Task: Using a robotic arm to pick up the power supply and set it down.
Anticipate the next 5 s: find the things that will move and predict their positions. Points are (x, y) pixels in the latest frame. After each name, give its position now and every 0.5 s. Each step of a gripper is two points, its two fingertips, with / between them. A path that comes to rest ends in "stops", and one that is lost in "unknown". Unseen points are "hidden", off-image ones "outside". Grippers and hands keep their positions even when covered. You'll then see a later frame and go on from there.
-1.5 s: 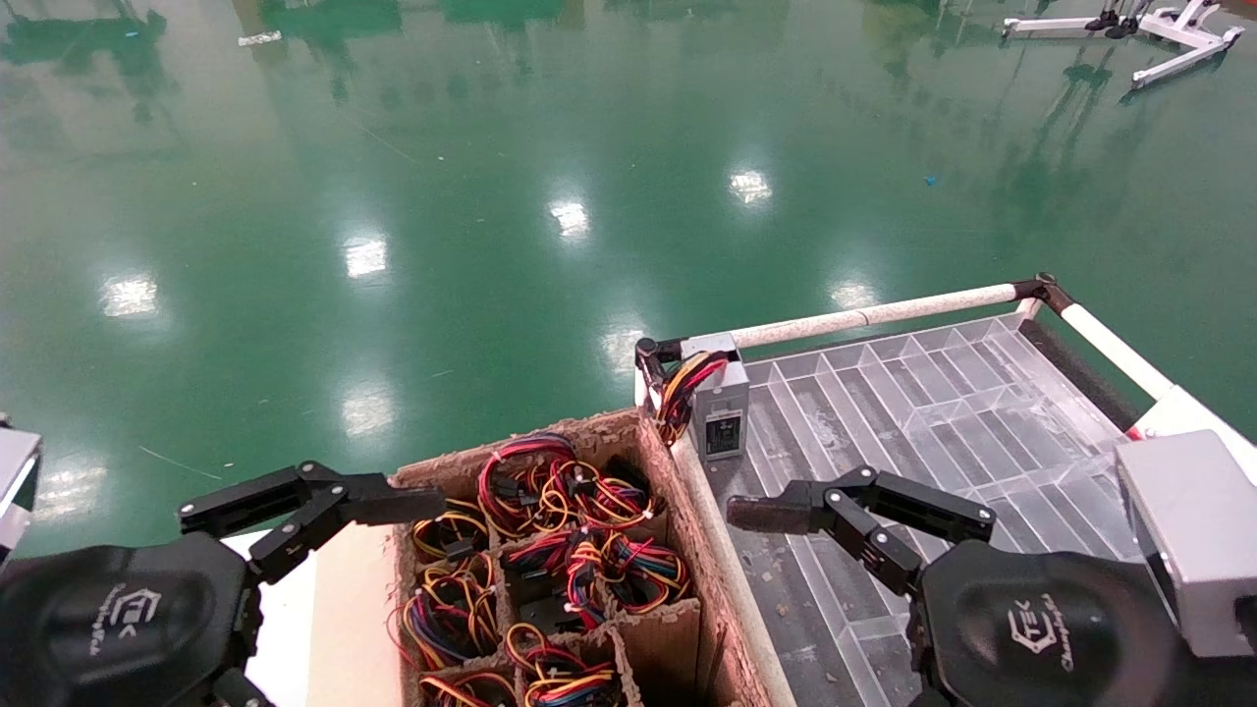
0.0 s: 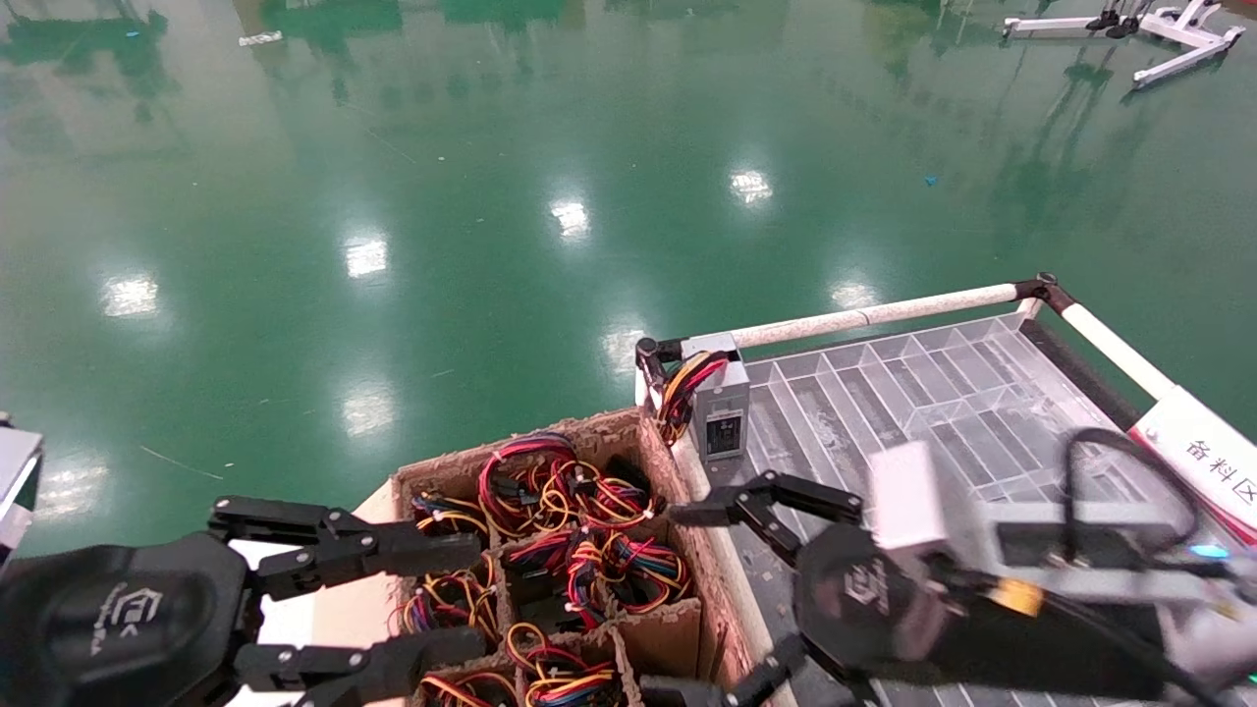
grey power supply with coloured cables: (640, 577) (640, 577) (640, 577) (640, 577) (640, 577) (653, 521) (675, 427) (697, 333) (742, 401) (740, 444) (724, 431)
robot's left gripper: (472, 647)/(470, 537) (480, 605)/(480, 571) (481, 593)/(481, 582) (481, 593)/(481, 582) (481, 595)/(481, 580) (479, 619)/(477, 559) (462, 672)/(462, 521) outside/(446, 502) stops
robot's right gripper: (667, 679)/(678, 541) (657, 649)/(659, 539) (653, 613)/(650, 525) (653, 598)/(651, 542) (650, 587)/(649, 567) (650, 548)/(650, 542) (649, 417)/(649, 412) (701, 241)/(702, 235) (759, 288)/(760, 283) (729, 352)/(730, 347) (715, 347)/(716, 343)

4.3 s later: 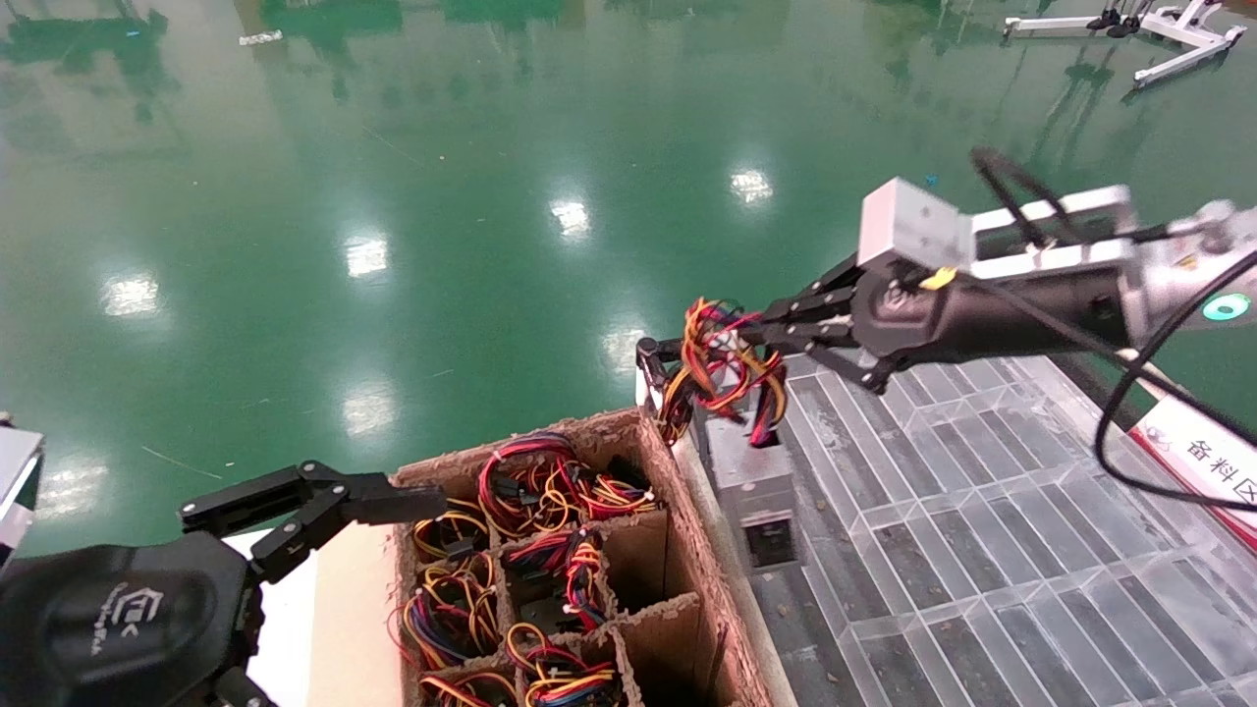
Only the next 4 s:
grey power supply with coloured cables: (746, 450) (730, 436) (731, 424) (746, 421) (742, 429) (731, 440) stops
robot's right gripper: (746, 338)/(747, 333) (713, 354)/(714, 349) (741, 335)/(742, 331) (770, 339)/(772, 335) (767, 342)/(773, 329) (757, 308)/(777, 268) (754, 317)/(789, 252) (752, 359)/(790, 282) (746, 451)/(776, 354)

